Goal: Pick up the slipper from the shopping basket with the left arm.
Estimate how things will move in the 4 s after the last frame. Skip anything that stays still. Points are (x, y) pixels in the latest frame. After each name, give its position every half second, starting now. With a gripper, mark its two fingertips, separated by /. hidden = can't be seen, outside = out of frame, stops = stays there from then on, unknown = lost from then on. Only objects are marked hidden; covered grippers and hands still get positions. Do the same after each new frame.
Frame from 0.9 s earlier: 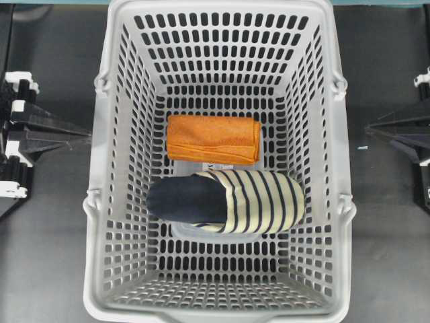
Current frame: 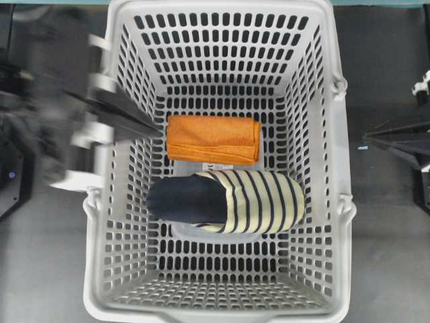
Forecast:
striped slipper with navy insole: (226, 202) (226, 202) (226, 202) (225, 203) (213, 204) (227, 190) (230, 182) (230, 176) (228, 176)
robot's left gripper: (168, 130)/(168, 136) (239, 178)/(238, 188) (253, 171)/(253, 226) (241, 181)/(240, 230) (236, 196)/(236, 204) (260, 177)/(259, 187) (264, 173)/(263, 183) (257, 161)/(256, 170) (256, 165)/(255, 174)
robot's right gripper: (380, 141)/(379, 131) (376, 145)/(375, 135) (377, 146)/(375, 136) (377, 150)/(375, 141) (376, 157)/(374, 147) stops

